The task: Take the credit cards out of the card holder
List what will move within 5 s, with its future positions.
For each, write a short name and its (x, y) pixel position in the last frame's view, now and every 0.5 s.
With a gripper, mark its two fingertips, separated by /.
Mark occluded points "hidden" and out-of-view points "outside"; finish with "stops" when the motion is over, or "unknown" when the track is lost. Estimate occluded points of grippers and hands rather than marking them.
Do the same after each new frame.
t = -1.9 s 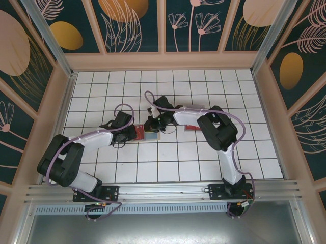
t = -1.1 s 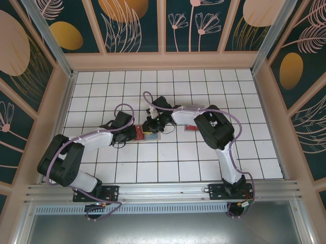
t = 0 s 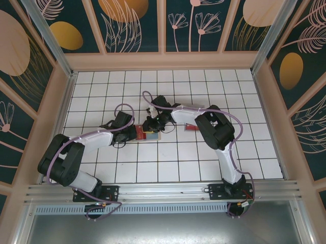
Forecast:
red credit card: (141, 132) (142, 132) (142, 132) (142, 132) (142, 132) (147, 130) (158, 121) (171, 109) (191, 123) hidden hidden
left gripper: (136, 136)/(135, 132) (136, 136)/(135, 132) (136, 136)/(135, 132) (136, 136)/(135, 132) (136, 136)/(135, 132) (137, 135)/(136, 131) (140, 130)/(139, 126) (146, 122)/(145, 118) (145, 119)/(144, 115) stops
right gripper: (144, 131)/(143, 127) (144, 129)/(144, 125) (145, 131)/(144, 127) (145, 131)/(144, 128) (147, 132)/(146, 129) (152, 130)/(151, 127) (161, 121)/(161, 119) (173, 109)/(172, 107) (191, 125)/(190, 121) (193, 129)/(192, 126) (193, 128)/(192, 125)

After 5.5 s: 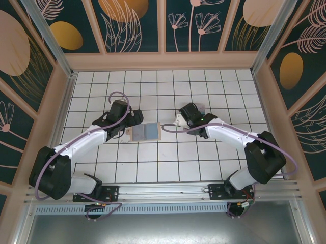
left gripper: (143, 120)/(142, 116) (143, 120)/(142, 116) (142, 123)/(141, 118) (142, 127)/(141, 123) (142, 131)/(141, 127) (143, 134)/(142, 130) (148, 133)/(147, 129) (152, 132)/(151, 128) (149, 131)/(149, 127) (153, 130)/(152, 126) (148, 131)/(147, 126)
right gripper: (194, 127)/(192, 124) (193, 126)/(191, 120) (179, 121)/(176, 115) (172, 125)/(169, 119) (164, 129)/(163, 123) (158, 132)/(158, 127) (158, 132)/(158, 127) (158, 132)/(158, 127) (160, 131)/(159, 126) (158, 127)/(158, 122) (154, 126)/(154, 120)

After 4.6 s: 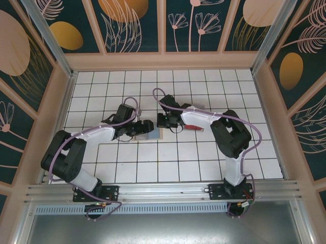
left gripper: (154, 130)/(153, 126) (147, 131)/(146, 127) (140, 132)/(138, 128) (138, 133)/(136, 129) stops
right gripper: (158, 127)/(158, 120) (154, 125)/(154, 120) (149, 124)/(149, 119) (146, 127)/(146, 122) (144, 130)/(144, 125) (145, 132)/(145, 127) (145, 132)/(145, 127) (144, 131)/(144, 127) (144, 132)/(144, 127) stops

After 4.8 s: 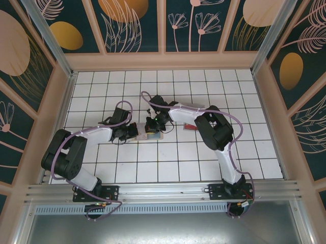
pale pink credit card: (142, 132) (143, 132) (144, 131) (144, 131) (144, 131) (145, 131) (146, 131) (146, 131) (155, 127) (169, 121) hidden
left gripper: (138, 134)/(137, 130) (138, 134)/(137, 130) (138, 135)/(137, 131) (138, 135)/(137, 131) (138, 134)/(137, 130) (138, 134)/(137, 130) (138, 134)/(137, 130) (138, 134)/(137, 130) (138, 134)/(137, 130) (139, 131)/(138, 127) (149, 120)/(147, 116)
right gripper: (146, 132)/(146, 128) (147, 132)/(147, 129) (148, 132)/(148, 128) (148, 131)/(148, 128) (148, 130)/(148, 127) (149, 130)/(148, 127) (150, 130)/(149, 127) (151, 130)/(151, 127) (159, 127)/(158, 124) (170, 121)/(170, 118) (188, 114)/(186, 111)

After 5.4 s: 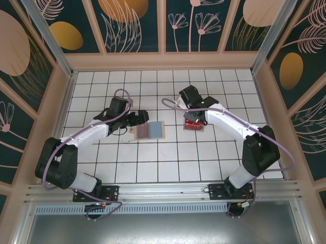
left gripper: (149, 120)/(147, 116) (149, 120)/(147, 116) (149, 120)/(147, 116) (149, 120)/(147, 116) (148, 120)/(147, 116) (148, 121)/(146, 117) (147, 121)/(146, 117) (145, 123)/(144, 119) (143, 129)/(142, 125) (143, 133)/(142, 129) (145, 132)/(144, 128)
right gripper: (192, 117)/(190, 114) (192, 117)/(191, 114) (193, 116)/(192, 113) (194, 115)/(193, 112) (193, 114)/(192, 111) (192, 115)/(190, 112) (192, 113)/(190, 109) (185, 112)/(183, 107) (166, 125)/(165, 120) (161, 132)/(161, 126) (161, 134)/(160, 128)

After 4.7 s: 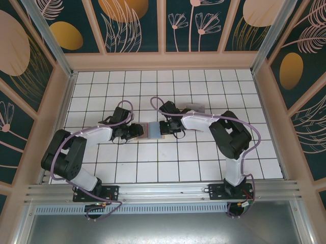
left gripper: (143, 134)/(142, 130) (146, 132)/(145, 128) (151, 130)/(150, 126) (147, 131)/(146, 127) (143, 132)/(142, 128) (140, 133)/(139, 129) stops
right gripper: (161, 134)/(160, 128) (161, 134)/(160, 128) (160, 134)/(160, 128) (157, 132)/(156, 126) (153, 130)/(153, 125) (150, 128)/(149, 123) (149, 129)/(149, 124) (149, 130)/(148, 125) (149, 131)/(148, 126) (150, 130)/(149, 127) (151, 130)/(151, 127)

